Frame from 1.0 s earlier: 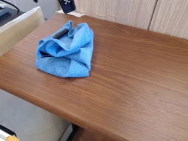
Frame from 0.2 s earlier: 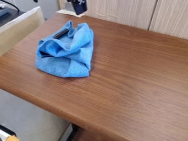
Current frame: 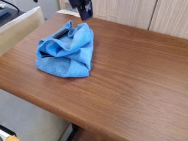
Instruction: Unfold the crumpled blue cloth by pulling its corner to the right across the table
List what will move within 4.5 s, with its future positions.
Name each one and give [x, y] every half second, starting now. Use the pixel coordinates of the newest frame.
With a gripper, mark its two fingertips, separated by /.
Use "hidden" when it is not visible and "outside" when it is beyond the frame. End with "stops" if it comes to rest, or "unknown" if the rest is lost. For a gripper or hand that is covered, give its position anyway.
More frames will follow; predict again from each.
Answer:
blue cloth: [66, 52] [66, 52] [66, 52] [70, 52] [75, 51] [95, 48] [112, 51] [115, 52] stops
black robot gripper: [87, 19]/[75, 7] [90, 35]/[77, 25] [86, 42]/[78, 37] [92, 38]/[86, 34] [103, 29]/[98, 26] [133, 33]/[128, 30] [157, 58]/[153, 53] [161, 71]/[156, 65] [164, 73]/[157, 63] [169, 70]/[156, 53]

